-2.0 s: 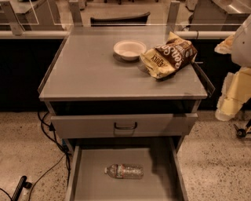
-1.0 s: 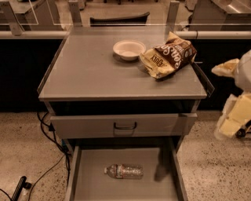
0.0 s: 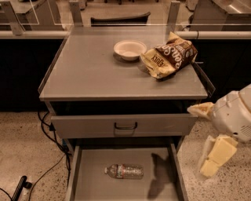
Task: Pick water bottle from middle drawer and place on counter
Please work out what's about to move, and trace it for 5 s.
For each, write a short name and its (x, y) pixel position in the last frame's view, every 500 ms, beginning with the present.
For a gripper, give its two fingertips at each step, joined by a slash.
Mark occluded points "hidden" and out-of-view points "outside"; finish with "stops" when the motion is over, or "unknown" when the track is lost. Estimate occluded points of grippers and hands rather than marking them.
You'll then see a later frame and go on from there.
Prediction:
robot gripper with yellow fingers: (188, 110)/(202, 177) (178, 121)/(192, 186) (175, 124)/(189, 187) (158, 146)/(166, 197) (152, 156)/(155, 199) (149, 160)/(149, 199) (149, 161)/(147, 199) (148, 158)/(145, 199) (144, 152)/(139, 199) (143, 152)/(134, 199) (141, 154)/(130, 196)

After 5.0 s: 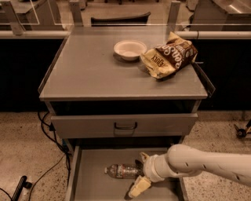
clear plastic water bottle: (124, 171) (124, 171) (124, 171) (124, 171) (124, 171) (124, 172) (124, 172) (124, 173) (124, 173) (127, 166) (130, 153)
robot gripper with yellow fingers: (141, 154)/(130, 196) (138, 154)/(127, 194) (135, 155)/(123, 192) (134, 155)/(122, 191) (133, 155)/(122, 190) (129, 162)/(123, 182) (127, 165)/(123, 179) (127, 165)/(123, 178) (127, 166)/(124, 179) (130, 159)/(127, 173) (132, 144)/(130, 159)

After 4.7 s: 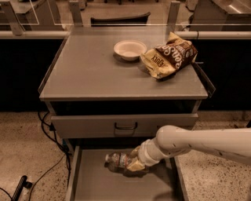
clear plastic water bottle: (128, 162) (131, 148) (132, 144) (132, 146) (129, 146) (118, 121) (108, 91) (102, 65) (98, 62) (94, 63) (91, 56)
robot gripper with yellow fingers: (131, 154)/(128, 168) (133, 140)/(131, 155) (134, 135)/(133, 152) (133, 136)/(132, 154) (130, 137)/(130, 155) (118, 110)/(120, 130) (108, 81)/(112, 99) (101, 56)/(108, 72) (97, 53)/(104, 70) (94, 53)/(99, 70) (91, 47)/(96, 64)

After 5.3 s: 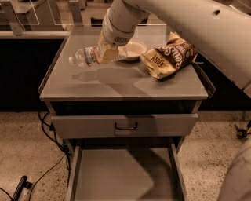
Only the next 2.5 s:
clear plastic water bottle: (99, 55) (107, 58) (112, 67) (114, 75) stops
robot gripper with yellow fingers: (99, 47)/(103, 63) (108, 51)/(109, 66) (113, 60)/(114, 75) (115, 69)/(116, 83) (115, 70)/(116, 85) (116, 69)/(115, 86)

